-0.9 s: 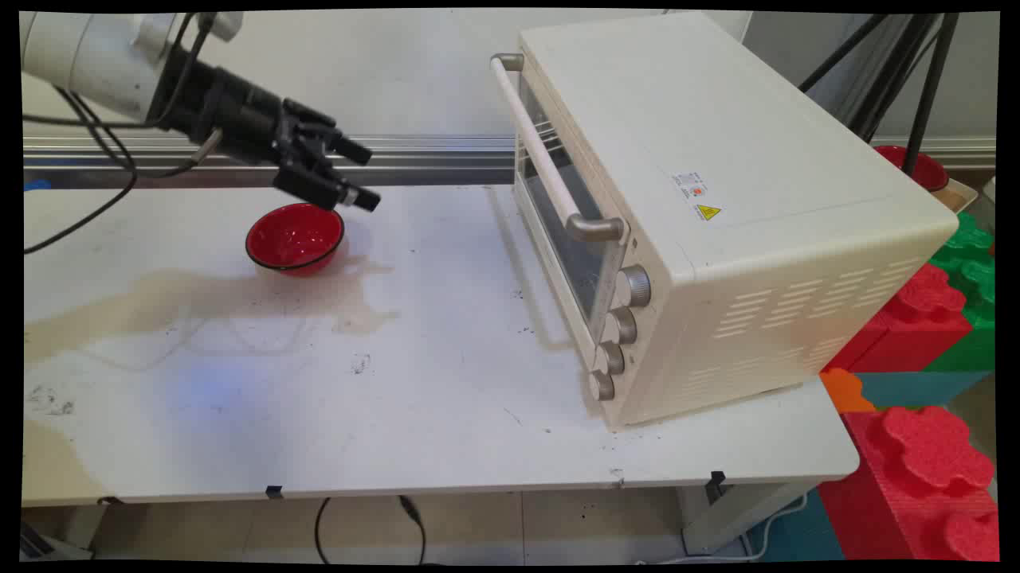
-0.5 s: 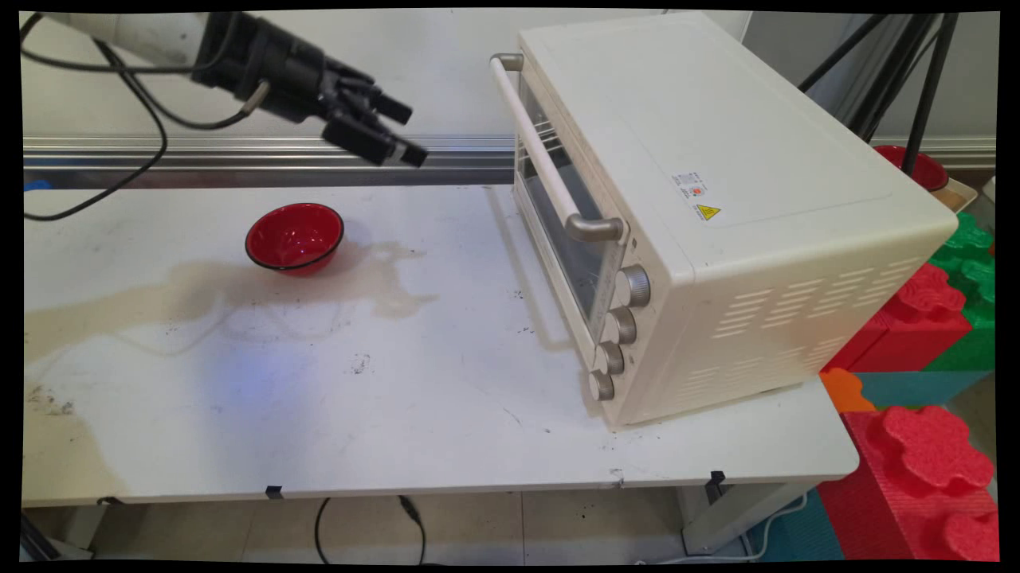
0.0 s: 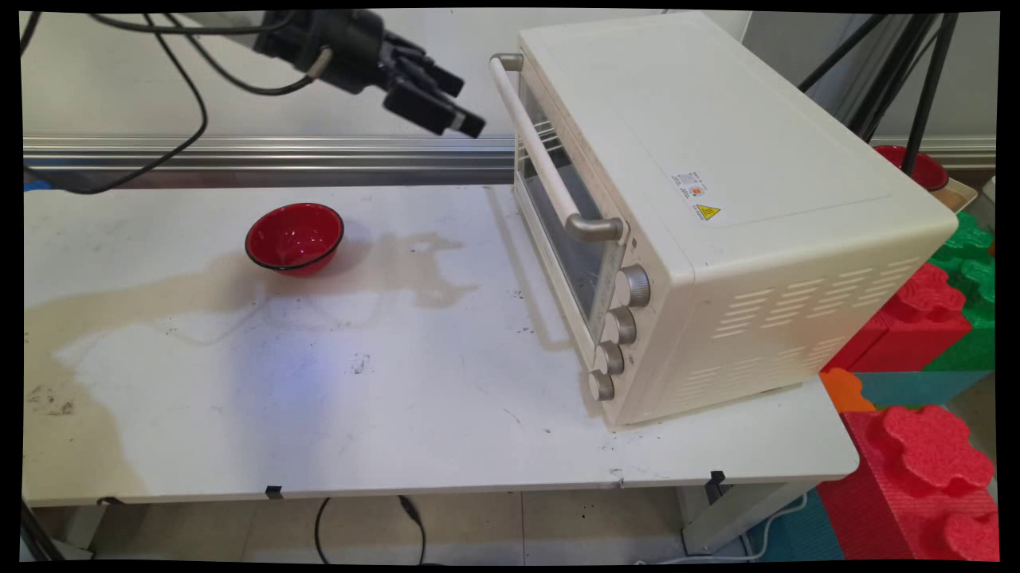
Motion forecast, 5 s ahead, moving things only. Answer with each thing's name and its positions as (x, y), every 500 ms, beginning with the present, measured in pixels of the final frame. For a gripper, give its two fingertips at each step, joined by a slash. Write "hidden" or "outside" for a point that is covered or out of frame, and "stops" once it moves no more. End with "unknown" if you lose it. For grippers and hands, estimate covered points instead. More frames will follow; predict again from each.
oven door with glass window and handle: (561, 204) (561, 204) (561, 204) (561, 204) (559, 205) (556, 206) (546, 209) (529, 216) (511, 225) (495, 236) (484, 247)
black robot gripper: (481, 127)/(461, 88) (526, 117)/(502, 76) (545, 111)/(534, 92) (557, 122)/(547, 122) (553, 133)/(545, 132) (549, 144)/(541, 141) (533, 157)/(525, 152) (499, 178)/(492, 170) (469, 206)/(463, 196) (443, 243)/(438, 232) (422, 270)/(418, 257)

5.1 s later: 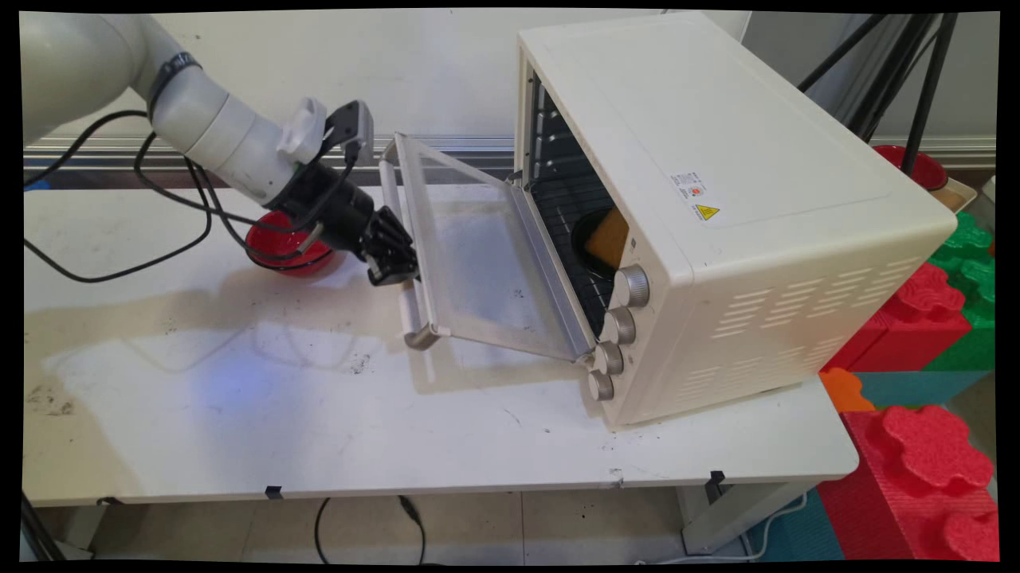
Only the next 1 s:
black robot gripper: (416, 277)/(413, 264) (400, 295)/(398, 282) (397, 301)/(395, 288)

